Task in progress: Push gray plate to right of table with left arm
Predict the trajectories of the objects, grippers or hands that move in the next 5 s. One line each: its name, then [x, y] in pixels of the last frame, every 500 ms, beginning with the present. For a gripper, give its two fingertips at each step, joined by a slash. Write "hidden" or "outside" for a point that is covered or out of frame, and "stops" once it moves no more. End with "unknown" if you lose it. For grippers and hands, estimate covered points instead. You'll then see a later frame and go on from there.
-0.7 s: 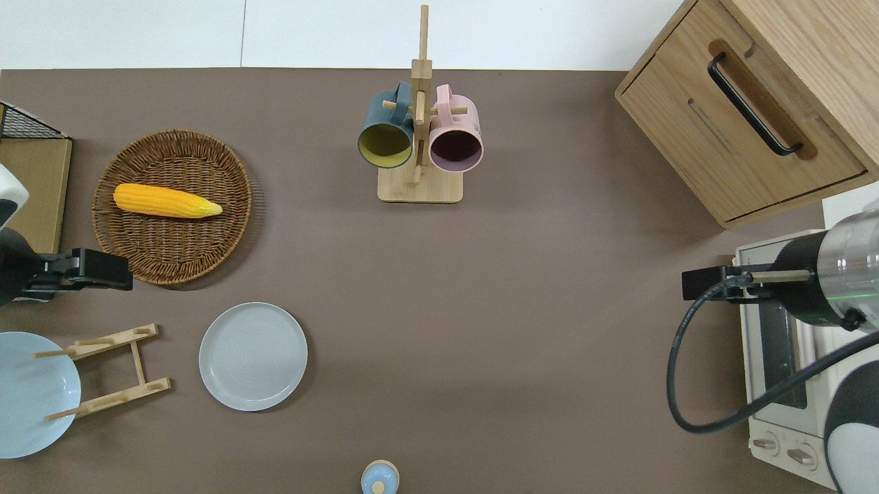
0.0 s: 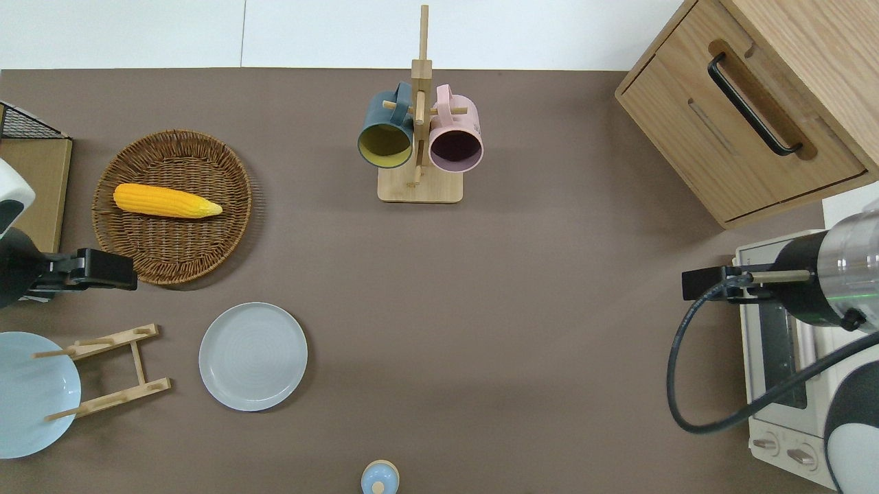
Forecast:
gray plate: [253, 357] [253, 357] [253, 357] [253, 357] [253, 357] [253, 357] [253, 357] [253, 357] [254, 357] [278, 357] [301, 357]
robot's left gripper: [133, 282]/[56, 291] [132, 286]/[56, 295] [144, 302]/[77, 310] [166, 329]/[105, 337] [186, 350]/[131, 358] [213, 371]/[166, 380] [220, 376]/[181, 385] [220, 375]/[191, 382] [210, 376]/[205, 378] [211, 375]/[210, 376] [247, 374]/[246, 374]

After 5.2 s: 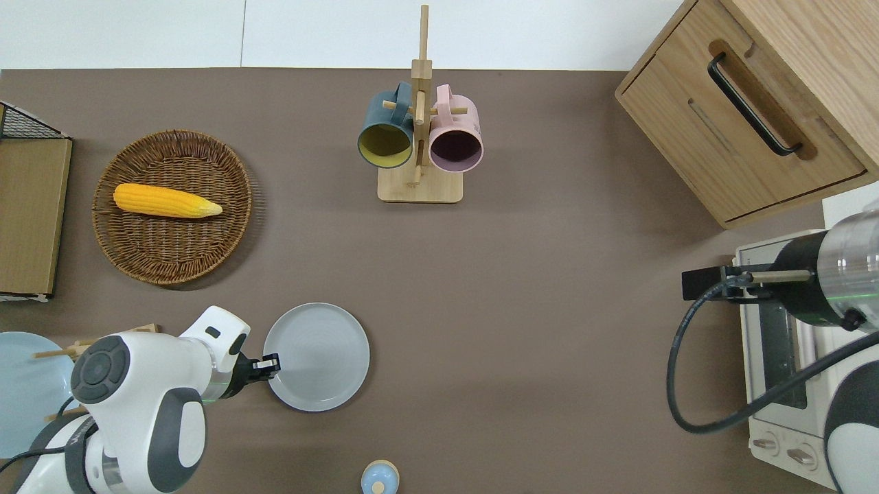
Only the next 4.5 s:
gray plate: [316, 357] [370, 355] [430, 357] [476, 356] [498, 352] [504, 352] stops
robot's left gripper: [270, 373]/[269, 374] [325, 377]/[324, 378] [388, 378]/[387, 378] [432, 376]/[431, 376] [455, 372]/[454, 372] [465, 373]/[461, 374] [481, 365]/[447, 382] [448, 353]/[402, 374] [330, 317]/[274, 335] [217, 302]/[150, 316]

